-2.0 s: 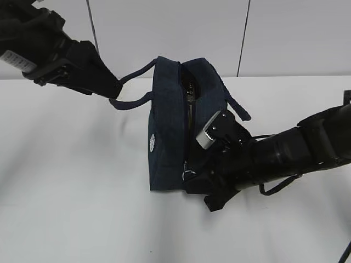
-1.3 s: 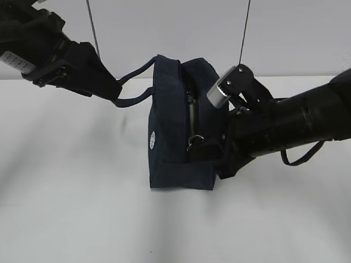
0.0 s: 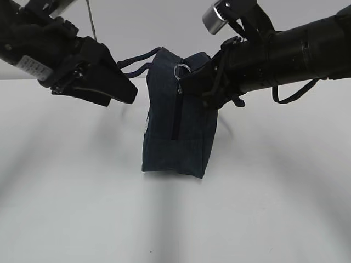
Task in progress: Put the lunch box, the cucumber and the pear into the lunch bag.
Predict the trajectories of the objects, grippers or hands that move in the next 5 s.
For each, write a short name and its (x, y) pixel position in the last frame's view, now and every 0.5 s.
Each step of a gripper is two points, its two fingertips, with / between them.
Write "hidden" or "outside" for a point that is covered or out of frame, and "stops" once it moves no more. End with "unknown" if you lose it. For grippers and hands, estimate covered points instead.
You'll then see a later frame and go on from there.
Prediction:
dark blue lunch bag: (180, 112) (180, 113) (180, 114) (179, 114) (178, 114) (177, 115) (178, 118) (182, 122) (186, 127) (187, 131) (187, 134)
robot's left gripper: (113, 99)/(131, 96) (141, 105)/(158, 103) (149, 108)/(164, 105) (153, 105)/(162, 104) (157, 104)/(158, 104) (159, 108)/(159, 108) (160, 110)/(160, 110) (162, 116)/(162, 116) (182, 130)/(182, 130) (180, 134)/(180, 134) (179, 139)/(179, 139)
robot's right gripper: (180, 92)/(180, 92) (179, 92)/(179, 92) (179, 92)/(179, 92) (179, 92)/(179, 92) (180, 91)/(180, 91) (185, 85)/(185, 85) (188, 69)/(188, 69) (196, 59)/(196, 59) (200, 51)/(200, 51) (192, 61)/(192, 61) (186, 70)/(186, 70)

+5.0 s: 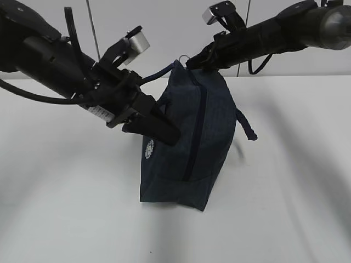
dark blue lunch bag: (186, 135) (183, 138) (183, 138) (182, 138) (182, 139) (177, 137) (170, 133) (161, 130) (165, 131) stops
robot's left gripper: (178, 139)/(179, 139) (142, 130)/(153, 124) (139, 49)/(152, 37) (160, 58)/(170, 50) (173, 73)/(183, 66) (173, 78)/(174, 77) (176, 63)/(177, 63) (171, 58)/(172, 58) (140, 66)/(161, 56) (90, 60)/(116, 56) (52, 72)/(82, 71)
robot's right gripper: (187, 70)/(187, 70) (188, 72)/(188, 72) (188, 72)/(188, 72) (188, 72)/(188, 72) (188, 72)/(188, 72) (189, 73)/(189, 73) (190, 76)/(190, 76) (192, 80)/(192, 80) (194, 71)/(207, 66) (218, 82)/(235, 82) (244, 66)/(263, 68)

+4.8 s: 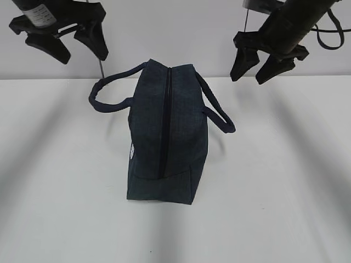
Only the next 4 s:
robot's left gripper: (76, 58)/(103, 55) (11, 87)/(44, 89) outside outside outside stops
robot's right gripper: (233, 81)/(255, 82) (267, 71)/(286, 73) (350, 125)/outside outside outside outside outside outside outside

